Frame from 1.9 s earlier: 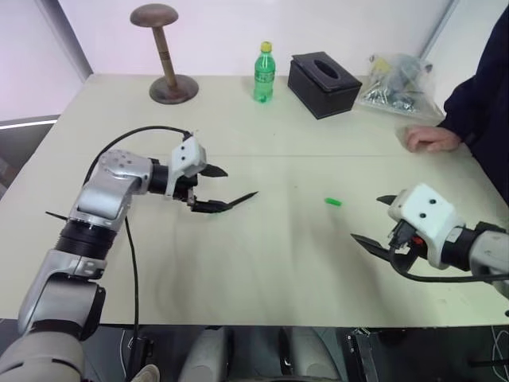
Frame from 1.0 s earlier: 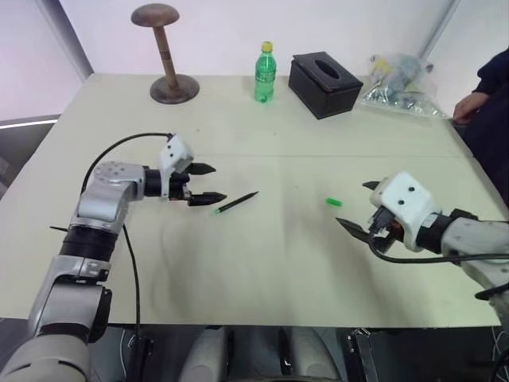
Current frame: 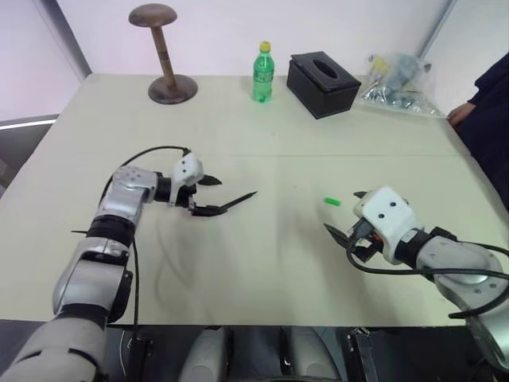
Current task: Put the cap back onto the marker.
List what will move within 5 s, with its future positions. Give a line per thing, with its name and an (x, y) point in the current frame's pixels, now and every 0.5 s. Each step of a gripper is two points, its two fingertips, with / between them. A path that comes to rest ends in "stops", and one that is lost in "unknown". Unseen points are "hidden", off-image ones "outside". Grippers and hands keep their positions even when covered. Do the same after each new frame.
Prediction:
black marker with green end: (234, 203) (236, 203) (239, 204) (249, 208) (259, 186) (262, 184) (257, 187) (254, 188) (254, 188) (263, 189) (274, 189)
left gripper: (223, 183)/(227, 210) (223, 189)/(233, 216) (230, 203)/(233, 212) (238, 209)/(240, 213) (248, 185)/(248, 189) (249, 182)/(249, 187) (246, 185)/(246, 190) (243, 186)/(243, 191) (243, 186)/(243, 191) (253, 186)/(253, 190) (265, 185)/(264, 189)
right gripper: (353, 193)/(323, 223) (355, 196)/(326, 225) (355, 196)/(326, 226) (356, 196)/(328, 225) (363, 180)/(335, 204) (342, 193)/(327, 218) (341, 193)/(327, 215) (338, 195)/(328, 210) (335, 198)/(331, 205) (337, 195)/(334, 200) (334, 194)/(331, 199)

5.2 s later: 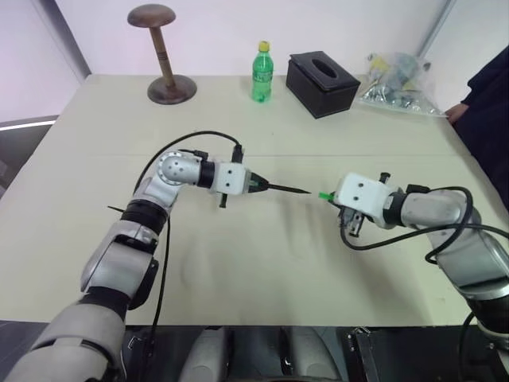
black marker with green end: (279, 188) (279, 189) (280, 189) (280, 189) (281, 189) (283, 189) (283, 189) (280, 188) (276, 189) (274, 193) (270, 201)
green marker cap: (328, 197) (324, 195) (323, 196) (322, 197) (322, 196) (321, 195) (315, 195) (313, 194) (309, 195) (305, 201) (300, 209)
left gripper: (270, 184)/(269, 189) (270, 185)/(269, 189) (270, 185)/(269, 189) (271, 185)/(270, 189) (271, 185)/(271, 189) (272, 185)/(272, 189) (273, 185)/(272, 189) (270, 185)/(270, 189) (268, 185)/(268, 190) (266, 189)/(265, 194) (262, 197)/(261, 201)
right gripper: (331, 195)/(328, 200) (327, 193)/(324, 199) (327, 194)/(323, 199) (326, 194)/(323, 200) (326, 194)/(323, 199) (325, 193)/(322, 198) (319, 193)/(317, 199) (317, 191)/(314, 197) (313, 193)/(311, 198) (314, 193)/(311, 203) (323, 187)/(317, 210)

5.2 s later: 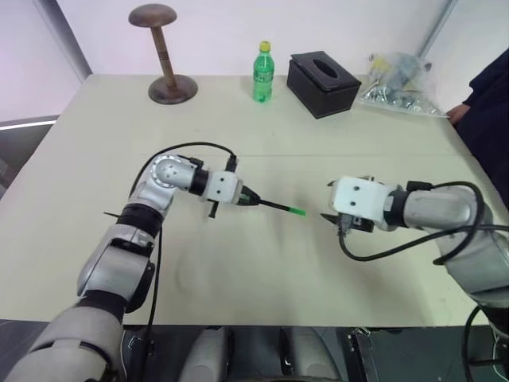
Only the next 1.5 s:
black marker with green end: (268, 204) (240, 200) (214, 205) (202, 213)
green marker cap: (297, 212) (266, 195) (237, 191) (223, 197)
left gripper: (261, 200)/(259, 204) (233, 200)/(233, 205) (206, 205)/(214, 216) (188, 205)/(212, 229)
right gripper: (327, 185)/(320, 213) (325, 190)/(316, 219) (319, 191)/(309, 220) (316, 192)/(306, 220)

